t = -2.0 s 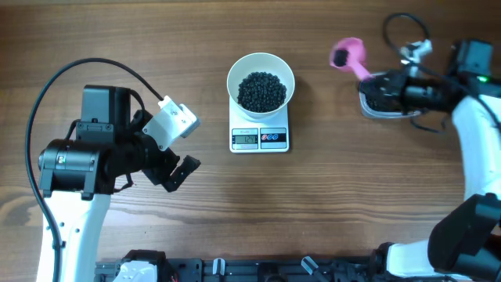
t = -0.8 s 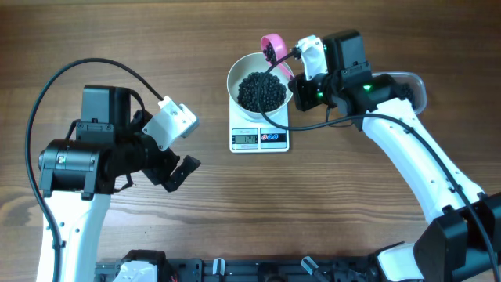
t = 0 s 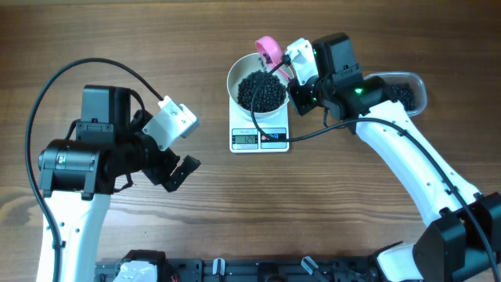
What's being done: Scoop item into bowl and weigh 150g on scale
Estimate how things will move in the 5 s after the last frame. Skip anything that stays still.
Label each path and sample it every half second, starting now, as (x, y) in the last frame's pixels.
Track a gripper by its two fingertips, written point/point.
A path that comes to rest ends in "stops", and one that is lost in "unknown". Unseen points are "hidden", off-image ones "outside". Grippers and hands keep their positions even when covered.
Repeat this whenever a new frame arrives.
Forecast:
pink measuring scoop: (272, 55) (279, 51) (281, 49) (283, 46) hidden hidden hidden (383, 89) (388, 93) (393, 97) (397, 98)
robot's right gripper: (291, 85)/(292, 85) (297, 83)/(298, 82) (292, 86)/(293, 86) (301, 79)/(302, 79) (388, 106)/(389, 106) (402, 126)/(403, 126) (381, 127)/(382, 127) (374, 123)/(374, 123) (374, 116)/(375, 117) (379, 120)/(380, 120) (396, 120)/(396, 120)

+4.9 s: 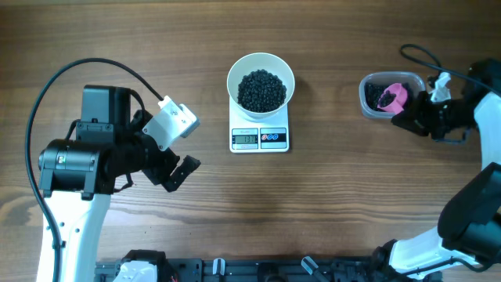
pink measuring scoop: (397, 100) (398, 89) (371, 77) (331, 64) (290, 52) (280, 52) (278, 56) (279, 56) (287, 57) (279, 62) (278, 61)
robot's right gripper: (393, 121)/(394, 121) (401, 114)/(402, 114) (384, 95)/(384, 95) (316, 71)/(317, 71) (297, 80)/(298, 80) (293, 88)/(294, 88) (293, 90)/(293, 90) (295, 89)/(295, 89) (299, 90)/(299, 90) (293, 94)/(293, 94) (292, 92)/(293, 92)

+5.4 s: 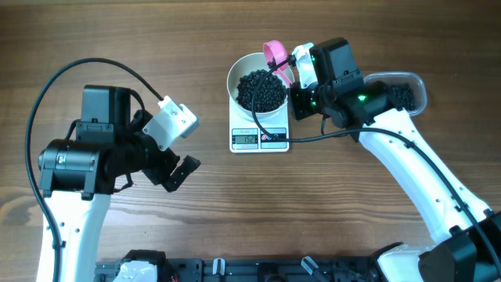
pink measuring scoop: (278, 60) (272, 64) (279, 60) (321, 65) (380, 79) hidden (352, 28) (301, 47) (269, 62) (269, 68) (265, 77)
robot's right gripper: (291, 93)/(292, 93) (281, 98)/(282, 98) (287, 87)/(287, 87) (317, 91)/(317, 91) (384, 110)/(385, 110) (424, 113)/(425, 113) (401, 86)/(402, 86) (298, 80)/(299, 80) (296, 89)/(297, 88) (298, 91)/(298, 90) (296, 96)/(296, 95)

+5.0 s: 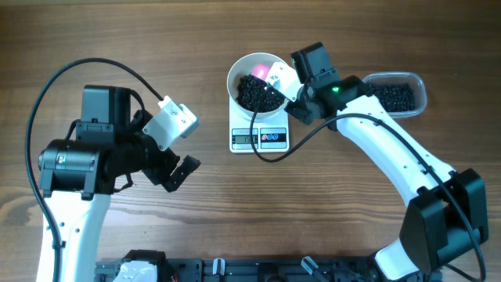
pink measuring scoop: (265, 77) (260, 88) (257, 83) (255, 78) (253, 72) (256, 61) (283, 52) (340, 58) (408, 79) (415, 82) (416, 83)
robot's right gripper: (296, 96)/(296, 95) (288, 109)/(289, 109) (277, 113)/(277, 112) (279, 103)/(279, 103) (270, 96)/(270, 96) (268, 90)/(268, 90) (297, 73)/(298, 73) (348, 85)/(348, 85) (408, 109)/(409, 109) (415, 112)/(416, 112) (421, 114)/(422, 114)

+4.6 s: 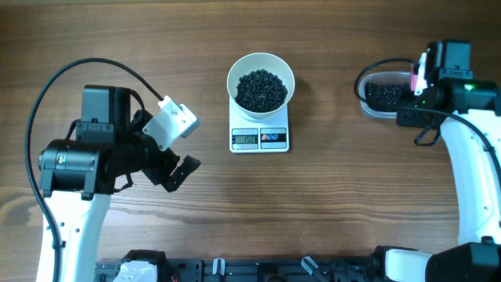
pink measuring scoop: (414, 81) (416, 83) (418, 123) (380, 140) (348, 149) (348, 164) (355, 160) (352, 162) (347, 170) stops
robot's right gripper: (417, 115)/(417, 115) (416, 113)/(416, 113) (405, 158)/(405, 158) (362, 167)/(363, 168) (337, 178)/(338, 179) (334, 171)/(347, 197) (340, 165)/(359, 187) (336, 174)/(349, 201) (329, 178)/(336, 209) (331, 186)/(325, 224) (338, 146)/(337, 174)

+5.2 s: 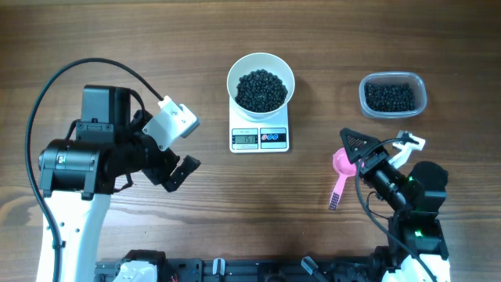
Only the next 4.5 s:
robot's right gripper: (343, 131)/(352, 146) (350, 129)/(375, 136) (376, 135)/(411, 138) (378, 137)/(417, 140) (373, 138)/(414, 140) (366, 143)/(408, 143) stops

